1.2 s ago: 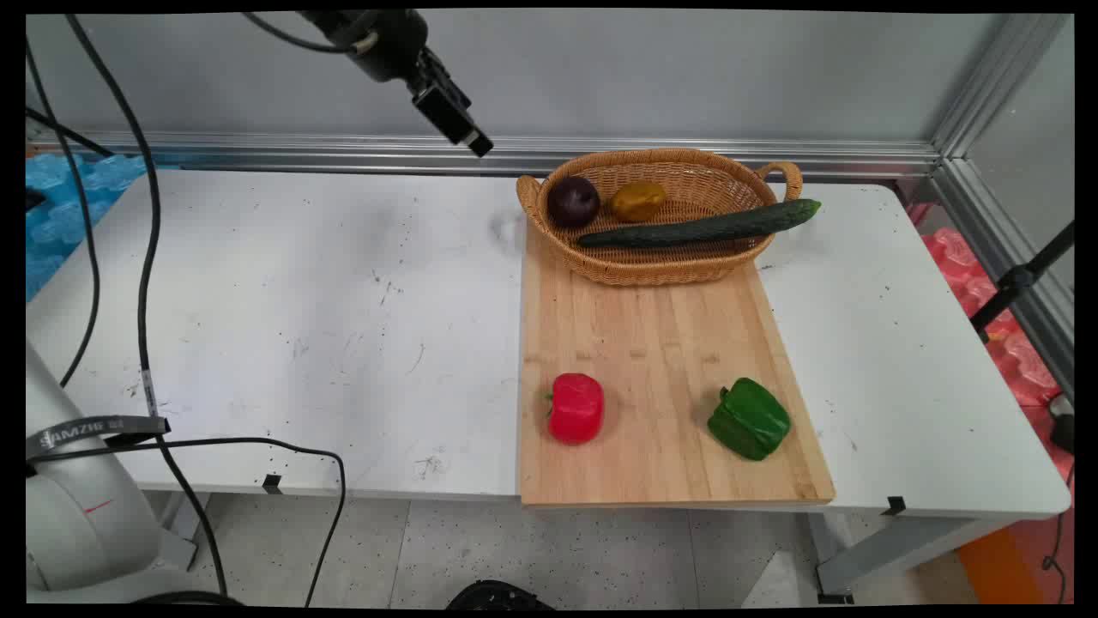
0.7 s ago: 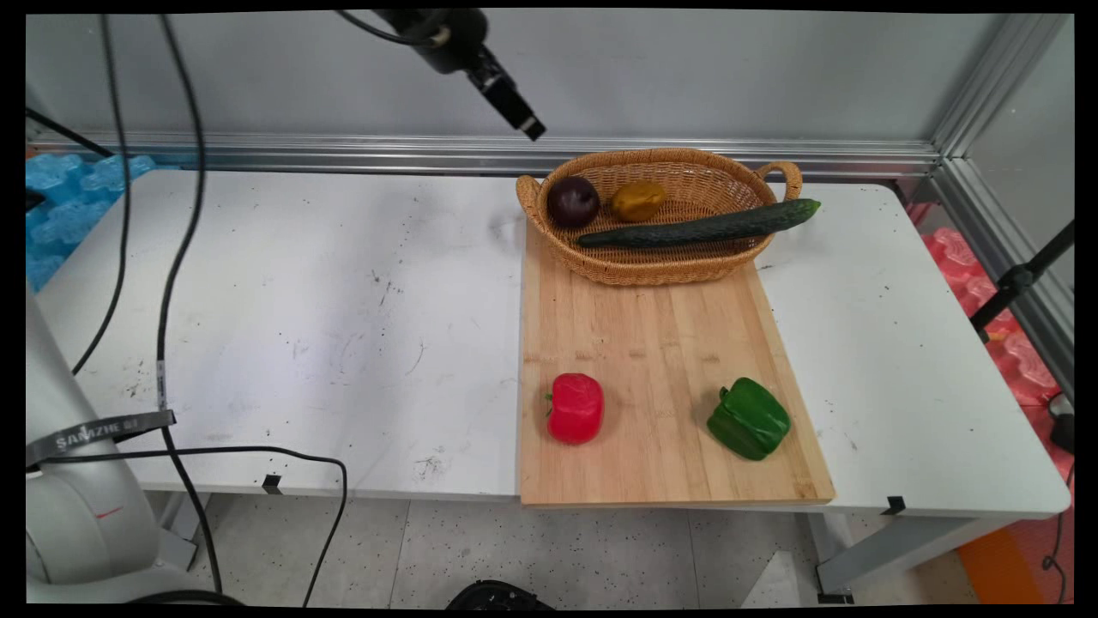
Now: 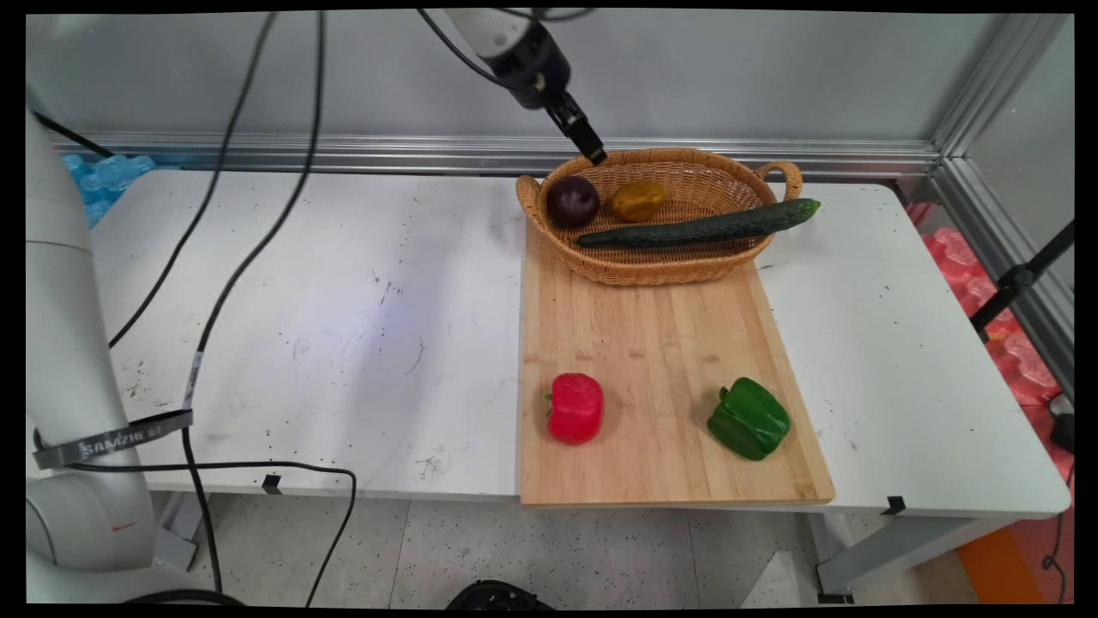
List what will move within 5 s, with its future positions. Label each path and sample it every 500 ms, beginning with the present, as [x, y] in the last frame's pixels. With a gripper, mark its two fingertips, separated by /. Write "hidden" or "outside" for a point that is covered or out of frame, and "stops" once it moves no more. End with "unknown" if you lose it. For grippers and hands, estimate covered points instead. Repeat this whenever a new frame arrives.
yellow-brown potato: [638, 201] [638, 201] [638, 201] [642, 197] [649, 171] [652, 146] [650, 160] [644, 206] [643, 260] [647, 310] [652, 359]
robot gripper: [600, 160]/[576, 118] [625, 190]/[607, 151] [640, 212]/[625, 177] [647, 211]/[636, 182] [653, 187]/[643, 158] [652, 164]/[648, 132] [642, 177]/[646, 143] [630, 224]/[644, 186] [626, 277]/[649, 239] [630, 327]/[656, 290] [634, 377]/[664, 342]

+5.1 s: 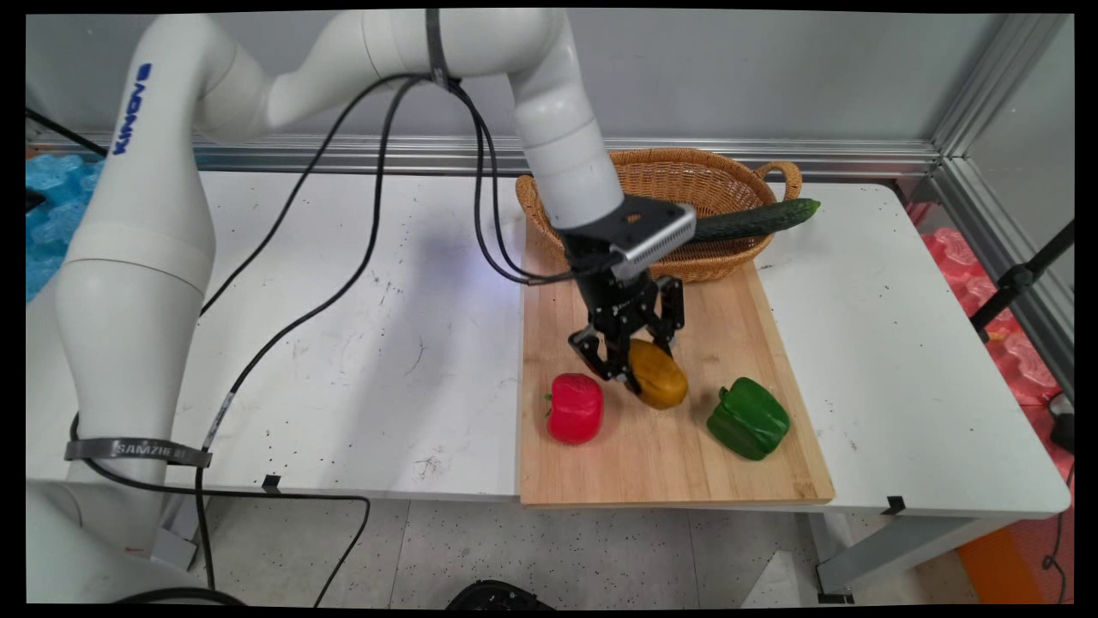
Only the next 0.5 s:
yellow-brown potato: [654, 373] [658, 394]
robot gripper: [635, 390]/[666, 355] [635, 409]/[673, 381]

